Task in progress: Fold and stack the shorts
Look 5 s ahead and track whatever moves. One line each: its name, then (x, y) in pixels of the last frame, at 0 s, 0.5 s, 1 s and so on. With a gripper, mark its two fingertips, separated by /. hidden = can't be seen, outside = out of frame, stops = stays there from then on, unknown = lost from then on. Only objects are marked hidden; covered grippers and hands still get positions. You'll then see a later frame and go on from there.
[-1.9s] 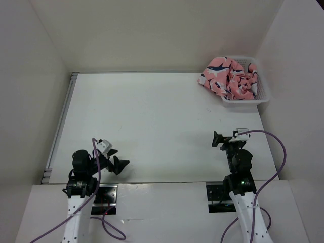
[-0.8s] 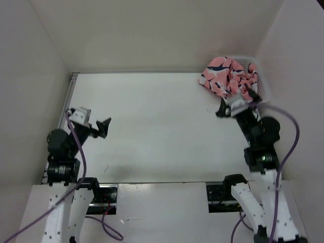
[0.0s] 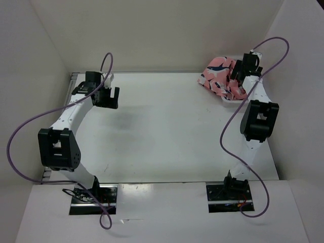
pink shark-print shorts: (228, 79) (228, 79) (226, 79) (224, 73) (204, 74) (164, 105) (158, 123) (158, 124) (158, 123) (156, 122) (152, 117)
robot's left gripper: (101, 104)/(117, 106) (102, 105)/(118, 107) (101, 102)/(117, 104) (99, 96)/(116, 99) (95, 94)/(112, 97) (94, 89)/(112, 91) (127, 101)/(142, 109) (167, 132)/(176, 144) (183, 148)/(189, 162) (178, 151)/(178, 151) (143, 122)/(143, 122)
robot's right gripper: (236, 77)/(249, 82) (236, 85)/(237, 85) (236, 76)/(236, 76) (243, 37)/(243, 37) (212, 1)/(212, 1) (181, 44)/(187, 46) (190, 85)/(203, 85) (212, 82)/(224, 84) (229, 84)/(243, 87) (221, 88)/(234, 90) (183, 94)/(194, 94)

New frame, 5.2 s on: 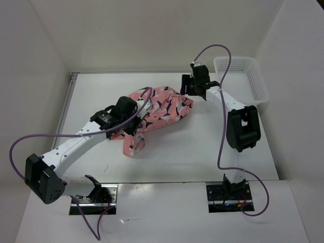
pink shark-print shorts: (151, 115) (150, 115) (148, 116) (148, 115) (151, 103) (162, 83) (159, 88) (156, 93) (150, 83) (137, 65) (135, 94)
robot's left gripper: (137, 129)/(137, 129) (136, 135)/(136, 135) (136, 136)/(136, 136) (135, 136)/(135, 136) (117, 99)/(117, 99) (87, 66)/(87, 66) (101, 46)/(101, 46) (125, 42)/(125, 42) (113, 35)/(113, 35) (57, 21)/(57, 21) (80, 21)/(80, 21)
robot's right gripper: (181, 92)/(191, 92) (186, 106)/(197, 108) (181, 109)/(191, 111) (186, 114)/(186, 114) (193, 77)/(193, 77) (217, 54)/(217, 54) (200, 63)/(200, 63) (196, 78)/(196, 78) (199, 62)/(199, 62) (207, 52)/(207, 52) (202, 76)/(202, 76)

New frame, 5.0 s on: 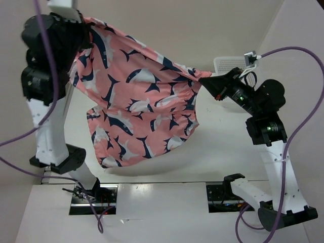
pink shark-print shorts: (135, 97) (155, 100) (159, 105) (160, 118) (161, 123) (161, 125) (161, 125) (161, 125) (161, 125) (159, 124) (158, 120)
robot's left gripper: (88, 22)/(88, 22) (128, 47)/(128, 47) (127, 70)/(127, 70) (127, 122)/(127, 122) (128, 141)/(135, 148) (114, 107)/(126, 111) (115, 115)/(123, 117) (117, 118)/(124, 119) (120, 122)/(122, 122) (119, 118)/(119, 118) (120, 103)/(120, 103)
robot's right gripper: (201, 78)/(201, 78) (202, 86)/(202, 86) (203, 94)/(203, 94) (205, 109)/(205, 109) (209, 124)/(216, 121) (211, 122)/(222, 116) (202, 111)/(210, 108) (205, 116)/(208, 115) (205, 116)/(207, 116) (204, 121)/(206, 120) (203, 123)/(205, 122)

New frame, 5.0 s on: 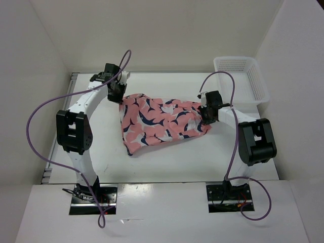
pink shark-print shorts: (158, 120) (157, 113) (157, 114) (157, 114) (158, 115) (160, 117) (162, 117) stops
robot's left gripper: (121, 103)/(121, 103) (118, 87)/(118, 87) (110, 80)/(125, 83) (111, 126)/(126, 129) (115, 131)/(128, 132) (113, 140)/(126, 142) (110, 133)/(124, 138) (110, 135)/(123, 142) (115, 133)/(129, 140) (123, 139)/(129, 143) (125, 136)/(125, 136)
robot's right gripper: (203, 123)/(205, 122) (203, 123)/(204, 122) (198, 108)/(206, 106) (196, 112)/(207, 110) (198, 118)/(210, 117) (200, 124)/(211, 124) (204, 122)/(216, 124) (206, 127)/(217, 130) (205, 130)/(216, 134) (209, 132)/(210, 133) (209, 132)/(209, 132)

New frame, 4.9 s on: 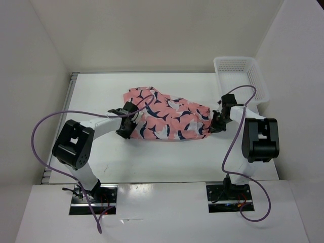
pink shark-print shorts: (163, 116) (161, 110) (159, 101) (159, 89) (160, 94) (163, 101) (164, 102) (163, 103) stops
robot's left gripper: (125, 138)/(125, 138) (121, 128)/(121, 128) (115, 88)/(115, 88) (121, 53)/(121, 53) (122, 77)/(122, 77) (127, 123)/(127, 123) (123, 110)/(123, 110) (125, 132)/(132, 134) (128, 115)/(139, 119) (134, 119)/(146, 127) (142, 124)/(146, 127)
robot's right gripper: (209, 132)/(209, 132) (205, 121)/(205, 121) (198, 92)/(198, 92) (197, 69)/(197, 69) (201, 93)/(201, 93) (204, 103)/(204, 103) (206, 99)/(206, 99) (205, 103)/(217, 105) (197, 105)/(209, 108) (196, 104)/(207, 106) (197, 102)/(208, 104)

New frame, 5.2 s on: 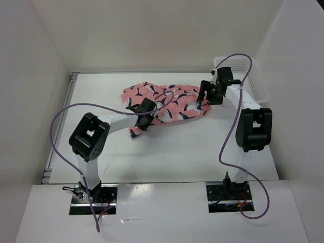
pink shark-print shorts: (161, 105) (145, 120) (144, 121) (144, 121) (149, 118) (163, 110) (167, 105) (160, 114) (158, 116) stops
robot's left gripper: (142, 127)/(144, 128) (122, 143)/(125, 145) (118, 125)/(132, 133) (103, 126)/(119, 129) (107, 124)/(120, 124) (117, 113)/(129, 114) (142, 110)/(146, 112) (146, 110)/(148, 110) (146, 110)/(149, 110) (136, 103)/(144, 105) (123, 93)/(136, 95)
robot's right gripper: (197, 101)/(209, 104) (191, 112)/(203, 113) (182, 112)/(194, 110) (185, 112)/(187, 112) (189, 111)/(189, 111) (201, 98)/(201, 98) (186, 86)/(186, 86) (154, 104)/(154, 104) (144, 99)/(144, 99) (137, 112)/(145, 108) (143, 107)/(148, 103)

